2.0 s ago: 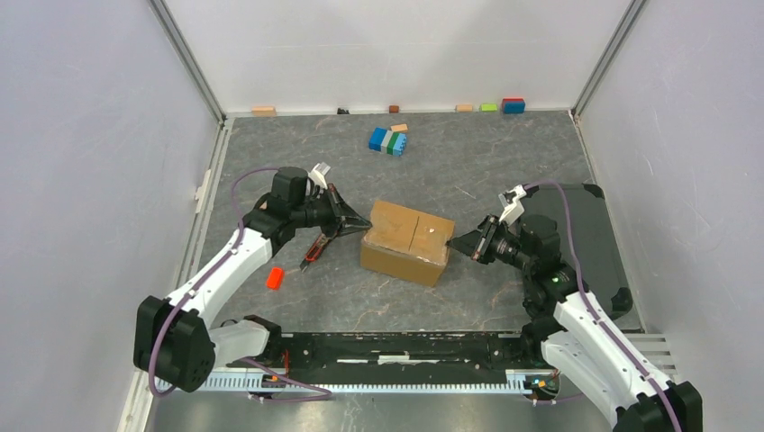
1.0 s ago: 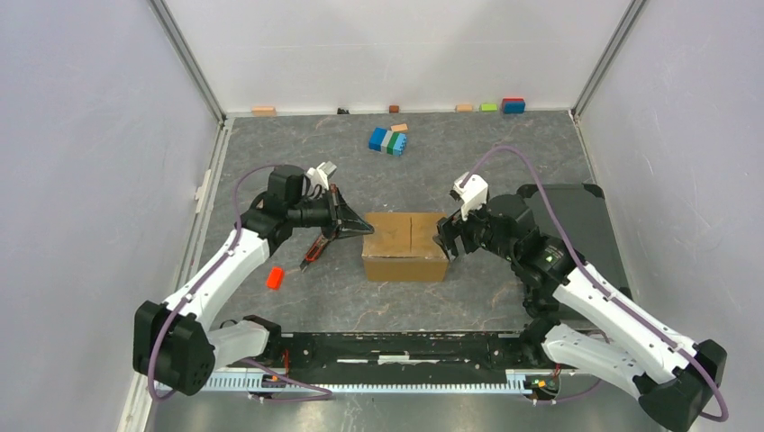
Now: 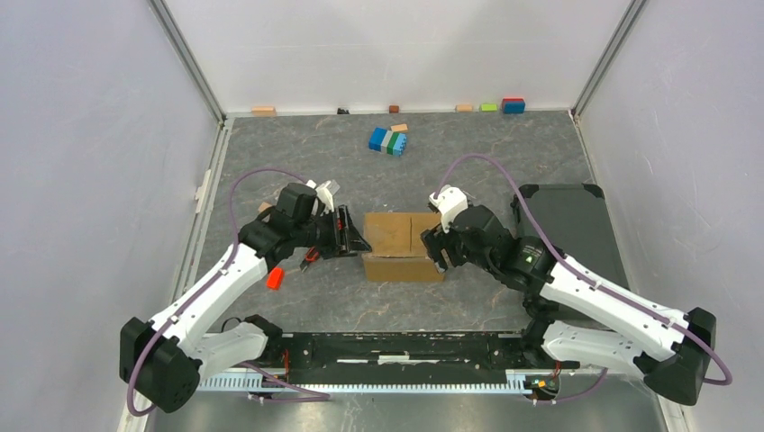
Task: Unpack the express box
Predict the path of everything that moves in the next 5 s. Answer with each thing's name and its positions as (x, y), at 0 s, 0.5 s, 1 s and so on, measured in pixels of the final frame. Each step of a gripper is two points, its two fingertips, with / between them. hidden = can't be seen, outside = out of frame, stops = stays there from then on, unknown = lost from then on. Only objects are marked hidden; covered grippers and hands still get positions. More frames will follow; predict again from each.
robot's left gripper: (358, 251)/(370, 248) (362, 248)/(371, 246) (364, 248)/(372, 246) (362, 249)/(371, 247) (359, 249)/(370, 247) (352, 246)/(369, 244) (354, 260)/(373, 262) (366, 257)/(382, 251) (362, 238)/(372, 233) (368, 241)/(377, 238) (353, 215)/(364, 213)
robot's right gripper: (429, 251)/(454, 232) (442, 234)/(454, 230) (444, 235)/(444, 235) (444, 237)/(444, 237) (440, 238)/(440, 238) (435, 243)/(435, 243) (439, 247)/(439, 247) (445, 241)/(450, 244) (436, 239)/(443, 243) (428, 240)/(434, 245) (429, 241)/(434, 246)

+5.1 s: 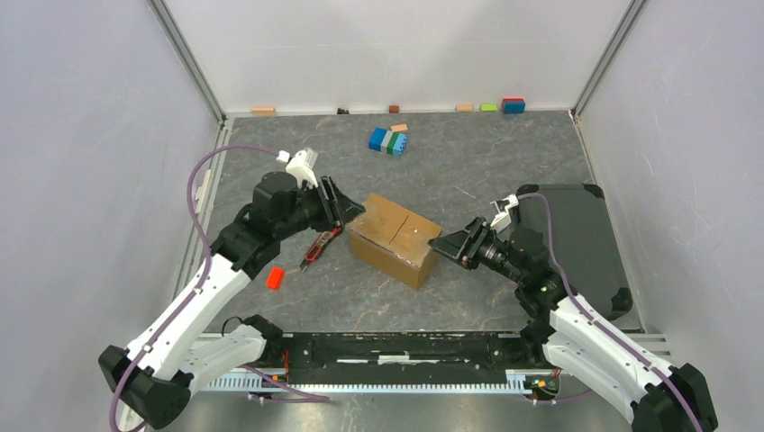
robot's left gripper: (350, 209)/(363, 207) (348, 207)/(361, 204) (353, 205)/(366, 203) (355, 207)/(367, 205) (356, 209)/(368, 206) (359, 209)/(370, 207) (360, 208)/(370, 206) (360, 207)/(370, 205) (362, 206)/(371, 204) (367, 211)/(376, 208) (359, 208)/(371, 204)

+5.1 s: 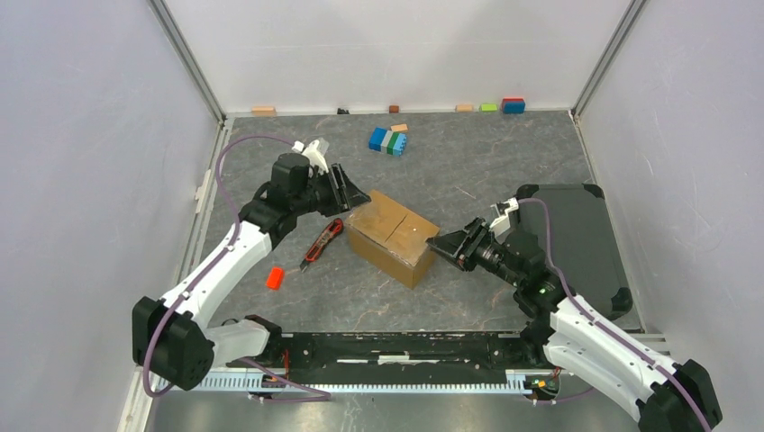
robot's left gripper: (358, 202)/(369, 198) (355, 202)/(366, 199) (355, 205)/(367, 201) (357, 206)/(368, 202) (357, 208)/(367, 204) (357, 208)/(367, 204) (357, 208)/(366, 205) (355, 209)/(364, 206) (354, 211)/(363, 208) (362, 220)/(371, 216) (365, 227)/(375, 223)
robot's right gripper: (427, 240)/(431, 246) (425, 242)/(430, 248) (424, 240)/(428, 246) (421, 241)/(425, 247) (419, 242)/(423, 248) (421, 243)/(424, 247) (420, 245)/(422, 246) (420, 246)/(420, 246) (419, 246)/(419, 246) (415, 236)/(415, 236) (418, 224)/(428, 234)

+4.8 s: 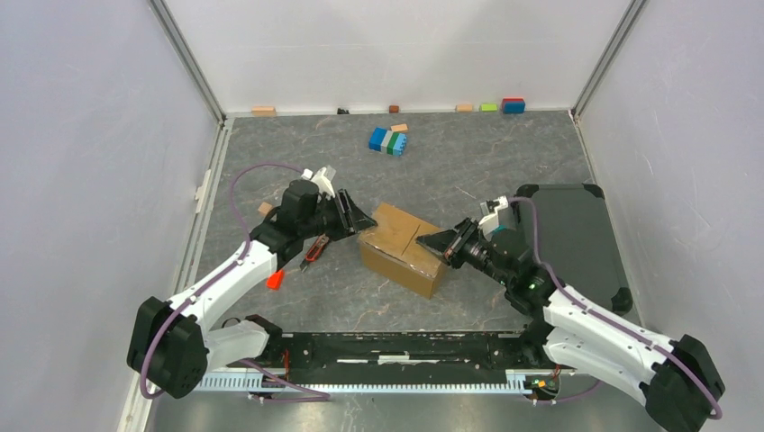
robot's left gripper: (366, 226)/(376, 222) (367, 221)/(377, 217) (367, 220)/(377, 216) (368, 222)/(378, 218) (368, 222)/(378, 218) (361, 230)/(371, 227) (364, 257)/(376, 253) (375, 228)/(387, 223) (384, 239)/(394, 236) (379, 240)/(390, 236) (380, 229)/(390, 225)
robot's right gripper: (417, 238)/(417, 238) (427, 241)/(442, 254) (427, 244)/(443, 258) (428, 248)/(444, 262) (429, 248)/(443, 262) (422, 223)/(444, 226) (421, 235)/(449, 217) (407, 259)/(433, 236) (409, 234)/(440, 212) stops

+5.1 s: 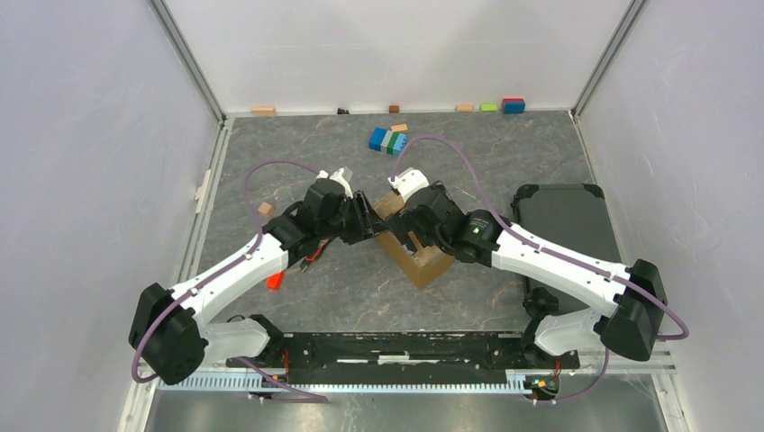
brown cardboard box: (413, 240) (413, 240) (413, 240) (412, 239) (413, 235) (417, 230) (420, 227) (412, 233) (396, 246) (380, 258) (388, 251)
robot's left gripper: (379, 231)/(389, 227) (376, 234)/(388, 229) (379, 235)/(389, 231) (384, 235)/(386, 234) (386, 234)/(386, 234) (380, 247)/(380, 247) (383, 240)/(389, 238) (374, 238)/(399, 226) (350, 242)/(377, 228) (336, 271)/(359, 258) (354, 238)/(364, 233)
robot's right gripper: (406, 234)/(436, 213) (402, 238)/(430, 216) (400, 240)/(428, 217) (396, 242)/(423, 218) (403, 237)/(421, 220) (421, 214)/(422, 214) (427, 208)/(457, 190) (418, 218)/(448, 205) (400, 235)/(427, 229) (388, 268)/(414, 258) (394, 261)/(422, 252)

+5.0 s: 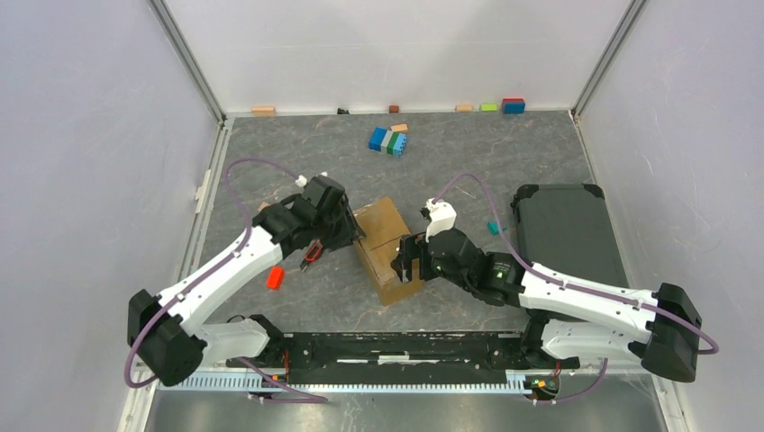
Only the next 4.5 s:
robot's left gripper: (353, 240)/(364, 234) (350, 241)/(360, 237) (349, 249)/(363, 244) (355, 247)/(356, 247) (361, 246)/(361, 246) (362, 247)/(362, 247) (365, 248)/(365, 248) stops
robot's right gripper: (394, 262)/(422, 252) (394, 252)/(425, 239) (394, 253)/(425, 239) (393, 252)/(424, 238) (390, 250)/(421, 234) (377, 255)/(407, 234) (369, 261)/(398, 238) (371, 255)/(402, 233) (368, 259)/(399, 237) (371, 264)/(401, 242)

